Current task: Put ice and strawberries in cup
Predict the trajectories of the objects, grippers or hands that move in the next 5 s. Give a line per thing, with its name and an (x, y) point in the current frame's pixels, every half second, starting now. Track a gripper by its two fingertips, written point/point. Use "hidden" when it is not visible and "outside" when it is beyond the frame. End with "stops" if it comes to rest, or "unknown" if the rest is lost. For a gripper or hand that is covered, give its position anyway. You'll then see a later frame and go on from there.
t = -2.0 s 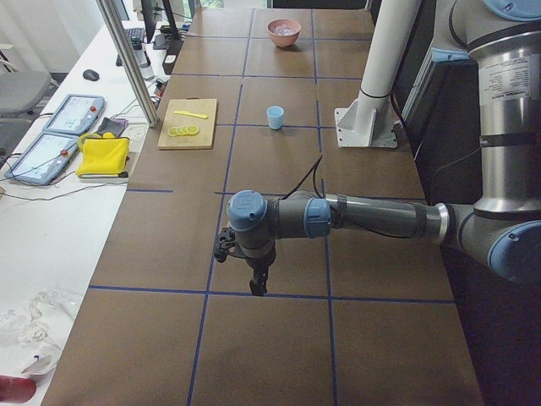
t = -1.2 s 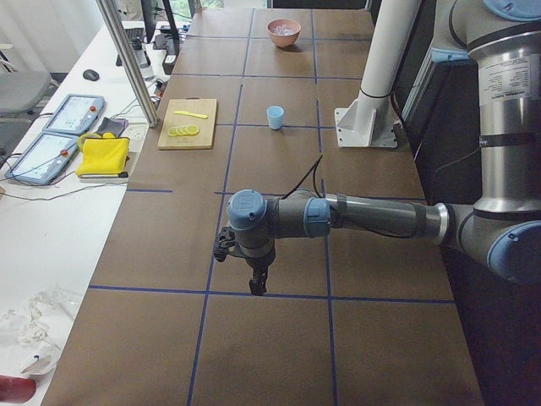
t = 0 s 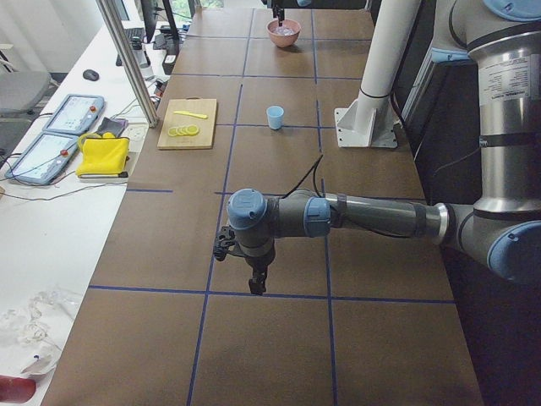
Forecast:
clear ice cube: (281, 30) (281, 30) (281, 30) (281, 30) (281, 30) (280, 26) (278, 21) (278, 35) (279, 58) (280, 81) (279, 99)
robot's right gripper: (281, 26)/(276, 19) (281, 29)/(276, 21) (282, 31)/(277, 23) (282, 32)/(277, 25) (283, 32)/(278, 26) (281, 30)/(279, 29) (278, 22)/(277, 20) (272, 19)/(271, 18) (271, 47)/(271, 45) (279, 83)/(279, 80) (282, 105)/(282, 102)

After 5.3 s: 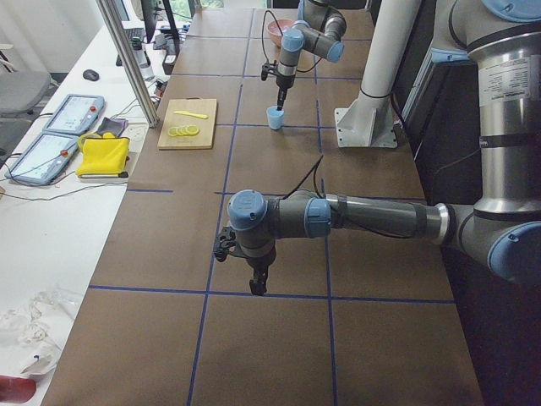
robot's right gripper: (278, 110)/(278, 107) (274, 110)/(275, 107) (276, 112)/(277, 106) (275, 109)/(278, 97) (269, 79)/(268, 68) (271, 45)/(266, 36) (281, 23)/(273, 17) (287, 25)/(280, 19) (289, 28)/(283, 23) (287, 30)/(281, 26) (287, 32)/(281, 28)

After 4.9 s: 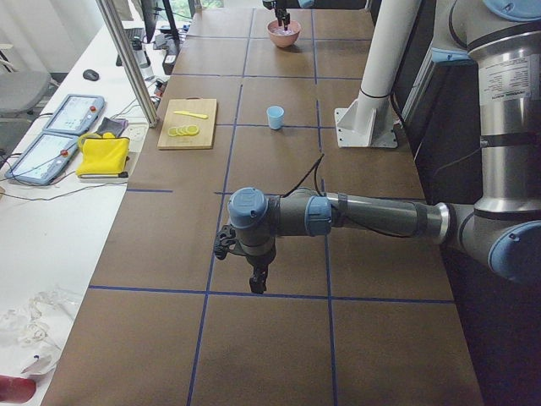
clear ice cube: (285, 31) (285, 31) (285, 31) (285, 31) (284, 30) (284, 29) (277, 22) (269, 32) (265, 53) (270, 79) (276, 104)
robot's right gripper: (286, 32)/(281, 28) (287, 33)/(282, 29) (288, 33)/(283, 29) (288, 33)/(284, 29) (287, 33)/(285, 31) (285, 31)/(284, 30) (279, 21)/(278, 20) (264, 22)/(263, 21) (265, 53)/(265, 52) (274, 85)/(275, 83) (275, 104)/(276, 101)

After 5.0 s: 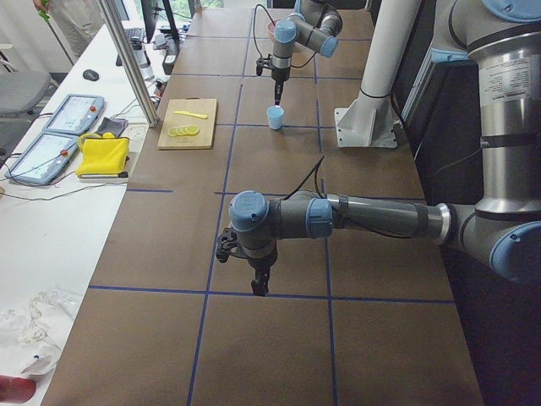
robot's right gripper: (275, 104)/(276, 102) (275, 108)/(275, 105) (275, 112)/(277, 102) (270, 101)/(272, 89) (270, 71)/(268, 61) (275, 40)/(270, 31) (285, 24)/(278, 16) (288, 24)/(280, 17) (287, 28)/(281, 21) (289, 28)/(283, 22) (290, 30)/(285, 24)

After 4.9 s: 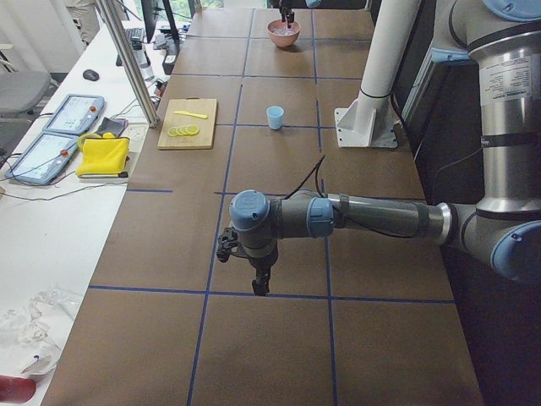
clear ice cube: (288, 30) (288, 30) (288, 30) (288, 29) (288, 28) (281, 30) (273, 34) (265, 40) (270, 65) (274, 90) (278, 109)
robot's right gripper: (290, 29)/(285, 24) (290, 30)/(285, 25) (290, 31)/(286, 26) (290, 30)/(287, 27) (290, 29)/(288, 27) (283, 23)/(281, 21) (270, 18)/(268, 17) (266, 44)/(264, 42) (267, 78)/(266, 75) (273, 104)/(272, 101) (278, 110)/(277, 107)

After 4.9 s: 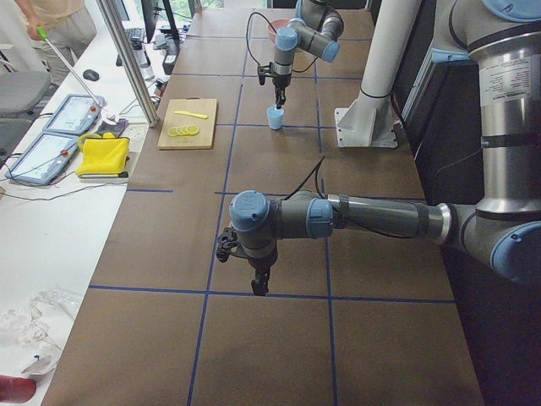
robot's left gripper: (265, 291)/(272, 261) (265, 291)/(272, 261) (264, 290)/(272, 261) (261, 288)/(269, 259) (249, 278)/(258, 250) (240, 272)/(252, 245) (234, 267)/(247, 240) (235, 252)/(247, 226) (257, 239)/(262, 215) (270, 238)/(273, 217) (272, 244)/(275, 223)
robot's right gripper: (277, 109)/(277, 106) (278, 111)/(277, 105) (277, 110)/(274, 97) (261, 83)/(259, 72) (251, 46)/(246, 37) (260, 16)/(254, 9) (277, 2)/outside stops

